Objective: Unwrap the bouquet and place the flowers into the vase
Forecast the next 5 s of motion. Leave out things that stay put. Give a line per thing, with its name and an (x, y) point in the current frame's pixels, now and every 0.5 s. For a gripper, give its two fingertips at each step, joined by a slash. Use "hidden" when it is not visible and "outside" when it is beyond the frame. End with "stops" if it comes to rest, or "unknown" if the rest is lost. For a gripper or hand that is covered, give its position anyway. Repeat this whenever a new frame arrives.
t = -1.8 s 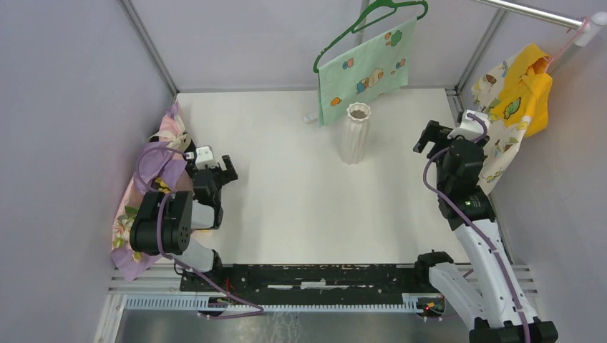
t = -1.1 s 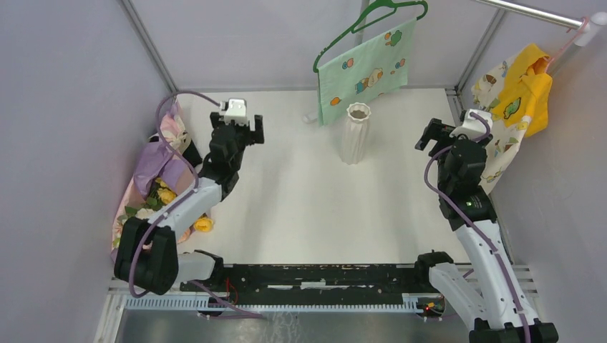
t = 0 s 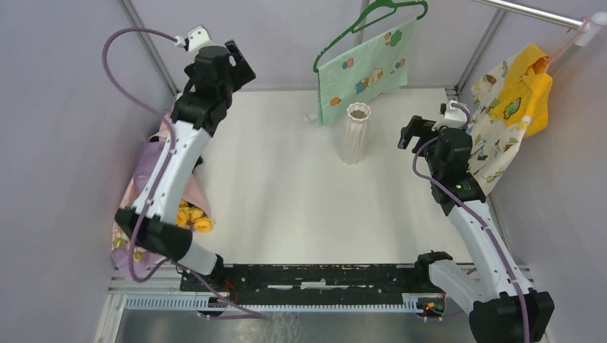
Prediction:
flower bouquet in pink and purple paper: (156, 203) (156, 203) (156, 203) (161, 202) (189, 196) (239, 190) (243, 195) (249, 204) (255, 213) stops
black cloth: (182, 153) (182, 153) (182, 153) (183, 152) (198, 144) (255, 147) (259, 158) (273, 171) (286, 180) stops
cream ribbon: hidden hidden (182, 146) (183, 147) hidden hidden hidden hidden (297, 176) (302, 184) (300, 183)
robot's left gripper: (219, 81)/(244, 66) (180, 140)/(199, 125) (166, 160)/(181, 145) (173, 158)/(179, 152) (202, 144)/(202, 144) (269, 154)/(269, 154) (269, 168)/(269, 168) (271, 151)/(271, 151) (283, 188)/(290, 188) (289, 174)/(308, 174) (256, 140)/(273, 134)
robot's right gripper: (404, 129)/(434, 134) (394, 138)/(421, 141) (384, 147)/(409, 149) (381, 150)/(406, 151) (381, 149)/(407, 151) (385, 144)/(411, 144) (384, 144)/(411, 144) (384, 144)/(410, 143) (384, 143)/(410, 142) (381, 147)/(407, 146) (378, 149)/(403, 147)

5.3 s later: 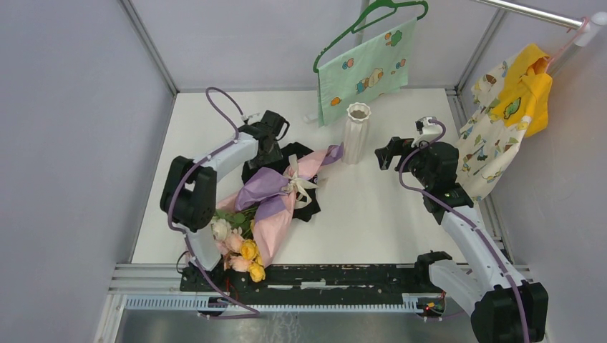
black cloth: (285, 182) (285, 182) (271, 157) (243, 131) (202, 128) (171, 123) (178, 130) (186, 137) (186, 138) (180, 132) (180, 134)
cream ribbon: (300, 183) (300, 183) (299, 177) (297, 171) stops
robot's left gripper: (256, 165)/(273, 159) (273, 174)/(276, 173) (275, 156)/(275, 156) (233, 100)/(233, 100) (177, 80)/(177, 80) (160, 90)/(165, 84) (205, 127)/(207, 125) (220, 159)/(220, 159) (192, 159)/(192, 159) (222, 139)/(226, 134) (254, 141)/(274, 131)

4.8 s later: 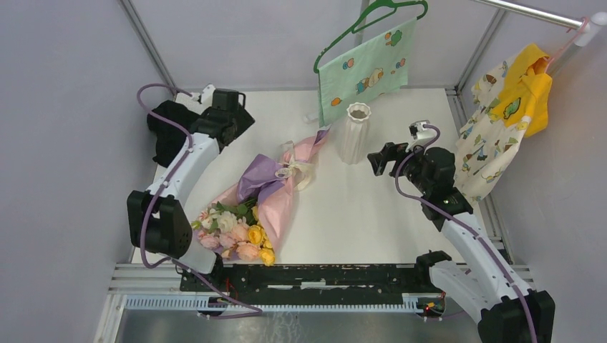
flower bouquet in pink and purple paper: (257, 204) (257, 204) (259, 209) (265, 225) (270, 239) (273, 246) (277, 249) (277, 249) (277, 249) (277, 247) (278, 242)
cream ribbon: (297, 170) (297, 170) (299, 182) (305, 199) (310, 216) (317, 226) (329, 230) (329, 230) (329, 228) stops
robot's left gripper: (236, 131)/(249, 120) (275, 157)/(298, 155) (285, 181)/(295, 183) (292, 196)/(294, 197) (304, 215)/(306, 216) (311, 226)/(313, 227) (320, 220)/(338, 234) (290, 171)/(316, 175) (227, 152)/(254, 142) (211, 154)/(239, 142) (212, 155)/(240, 144)
robot's right gripper: (369, 155)/(393, 150) (373, 154)/(398, 148) (374, 155)/(399, 149) (373, 155)/(398, 149) (372, 156)/(396, 150) (371, 156)/(394, 151) (371, 160)/(395, 154) (351, 177)/(372, 163) (291, 231)/(302, 202) (301, 255)/(304, 226) (295, 248)/(295, 235)

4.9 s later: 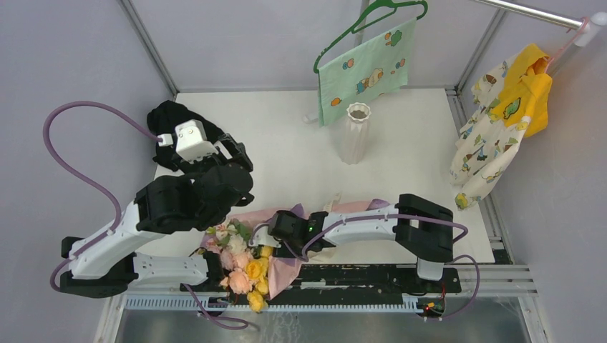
flower bouquet in pink and purple paper: (278, 245) (275, 216) (273, 179) (277, 157) (279, 154) (279, 154) (280, 154) (283, 156) (288, 159) (292, 161) (295, 156)
cream ribbon: (328, 226) (311, 219) (294, 201) (287, 180) (287, 177) (287, 178) (287, 179) (289, 182) (292, 188) (296, 193) (307, 183)
robot's left gripper: (212, 155)/(240, 144) (220, 152)/(247, 141) (222, 151)/(250, 140) (218, 151)/(247, 139) (219, 153)/(248, 142) (237, 151)/(267, 142) (233, 152)/(263, 143) (230, 155)/(258, 145) (241, 148)/(260, 136) (273, 158)/(289, 150) (286, 162)/(299, 154)
robot's right gripper: (296, 250)/(296, 234) (289, 219)/(289, 219) (277, 182)/(277, 182) (275, 156)/(282, 154) (271, 153)/(290, 145) (300, 171)/(317, 162) (298, 170)/(313, 162) (305, 168)/(307, 167) (306, 172)/(306, 172) (306, 182)/(306, 182) (317, 174)/(317, 174)

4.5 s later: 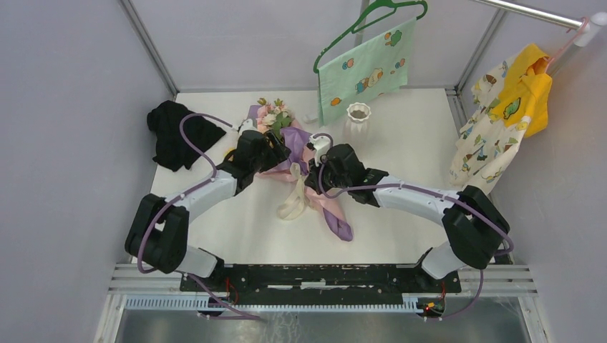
flower bouquet in pink and purple paper: (292, 161) (294, 156) (297, 152) (297, 149) (295, 148) (293, 146) (291, 149) (289, 152) stops
cream ribbon: (295, 193) (307, 183) (318, 174) (332, 167) (347, 162) (362, 157) (356, 178) (348, 196) (346, 195) (345, 194) (334, 195)
robot's left gripper: (274, 158)/(289, 150) (286, 161)/(299, 154) (287, 158)/(300, 150) (283, 156)/(295, 148) (283, 155)/(295, 147) (274, 150)/(286, 141) (270, 159)/(284, 149) (270, 154)/(287, 146) (277, 169)/(294, 163) (263, 163)/(281, 156) (267, 172)/(285, 164)
robot's right gripper: (306, 182)/(306, 182) (318, 174)/(318, 174) (352, 164)/(352, 164) (372, 144)/(372, 144) (407, 142)/(407, 142) (485, 117)/(485, 117) (404, 124)/(418, 123) (362, 150)/(375, 147) (326, 172)/(339, 166) (319, 196)/(325, 192) (305, 215)/(317, 205)

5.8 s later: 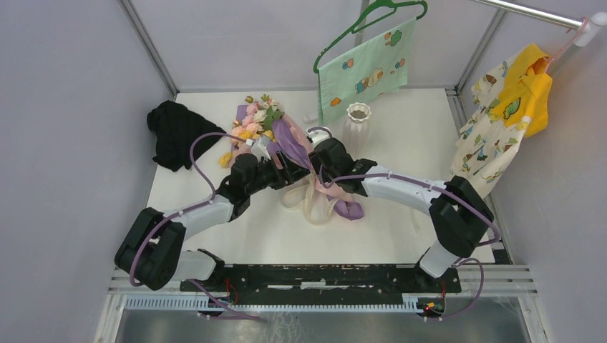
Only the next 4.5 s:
flower bouquet in pink and purple paper: (284, 153) (282, 155) (282, 159) (288, 165) stops
cream ribbon: (314, 198) (306, 201) (301, 206) (308, 212) (313, 215) (312, 214) (312, 213) (312, 210) stops
robot's left gripper: (297, 175)/(309, 171) (290, 176)/(304, 171) (283, 178)/(298, 174) (286, 182)/(300, 178) (286, 181)/(300, 177) (287, 174)/(302, 169) (291, 175)/(306, 170) stops
robot's right gripper: (321, 170)/(331, 165) (312, 170)/(319, 165) (307, 178)/(307, 178) (313, 173)/(313, 173) (321, 180)/(327, 176) (312, 194)/(321, 189) (308, 189)/(317, 185) (308, 189)/(317, 186) (317, 194)/(327, 191) (312, 184)/(322, 182)

